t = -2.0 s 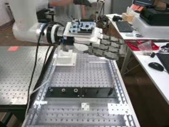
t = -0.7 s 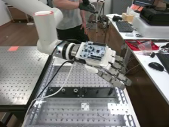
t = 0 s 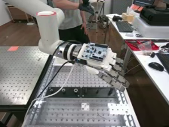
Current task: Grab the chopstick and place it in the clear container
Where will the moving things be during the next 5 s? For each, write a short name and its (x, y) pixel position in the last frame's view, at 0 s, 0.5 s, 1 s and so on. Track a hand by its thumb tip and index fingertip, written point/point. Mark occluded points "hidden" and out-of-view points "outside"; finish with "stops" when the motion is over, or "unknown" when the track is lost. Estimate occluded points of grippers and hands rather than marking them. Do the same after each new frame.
five-fingered robot hand: (111, 65)/(124, 72) (111, 67)/(123, 74) (114, 66)/(124, 72) (114, 66)/(125, 72) (114, 66)/(125, 72) (114, 66)/(125, 72) (114, 67)/(125, 73) (114, 67)/(125, 72) (114, 65)/(124, 70) (115, 67)/(125, 71) (115, 67)/(125, 71)

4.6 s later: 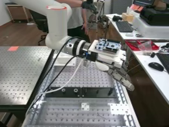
five-fingered robot hand: (115, 67)/(125, 71) (115, 67)/(125, 71) (116, 67)/(125, 72) (116, 67)/(125, 73) (115, 68)/(124, 73) (115, 68)/(125, 73) (116, 68)/(126, 73) (116, 68)/(127, 72) (115, 66)/(127, 71) (112, 67)/(122, 75) (111, 72)/(122, 79)

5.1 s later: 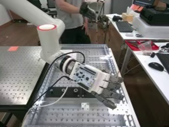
five-fingered robot hand: (111, 73)/(123, 80) (111, 72)/(124, 78) (113, 71)/(124, 77) (114, 68)/(124, 74) (115, 69)/(122, 74) (115, 70)/(122, 75) (115, 70)/(123, 76) (115, 71)/(123, 76) (114, 72)/(121, 75) (114, 71)/(123, 74) (113, 71)/(122, 74)

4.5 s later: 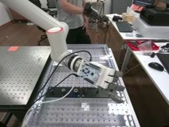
five-fingered robot hand: (114, 71)/(123, 74) (113, 71)/(122, 74) (113, 72)/(122, 74) (115, 71)/(126, 74) (112, 72)/(126, 76) (111, 72)/(122, 73) (111, 71)/(121, 72) (111, 70)/(121, 73) (113, 71)/(122, 73) (112, 71)/(121, 75) (112, 70)/(123, 74)
human hand in black glove on the left: (96, 13)/(99, 16) (96, 12)/(99, 16) (96, 12)/(98, 15) (96, 12)/(99, 14) (94, 12)/(97, 14) stops

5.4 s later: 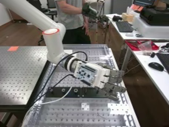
wooden chopstick: (115, 81) (114, 80) (113, 80) (113, 80) (113, 80) (113, 79) (116, 78) (122, 71) (117, 57) (104, 40) (97, 36)
five-fingered robot hand: (112, 69)/(124, 72) (112, 68)/(123, 72) (112, 68)/(122, 72) (112, 68)/(120, 71) (112, 68)/(119, 70) (112, 67)/(119, 69) (117, 61)/(125, 63) (123, 52)/(133, 51) (117, 37)/(126, 34) (102, 18)/(110, 15) (96, 20)/(103, 18)
human hand in black glove on the left: (95, 11)/(98, 14) (94, 11)/(97, 14) (94, 11)/(97, 14) (95, 11)/(98, 14) (95, 11)/(98, 14) (96, 10)/(99, 13) (97, 6)/(100, 10) outside outside outside outside

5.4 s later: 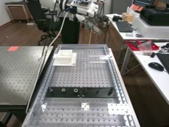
wooden chopstick: (91, 32) (95, 38) (95, 45) (94, 50) (95, 51) (95, 51) (94, 53) (95, 54) (95, 56) stops
five-fingered robot hand: (92, 21)/(97, 20) (97, 30)/(102, 30) (98, 39)/(103, 39) (99, 43)/(104, 44) (100, 45)/(105, 45) (101, 45)/(106, 46) (100, 46)/(106, 47) (100, 46)/(107, 48) (100, 46)/(109, 50) (99, 43)/(109, 46) (99, 39)/(108, 42)

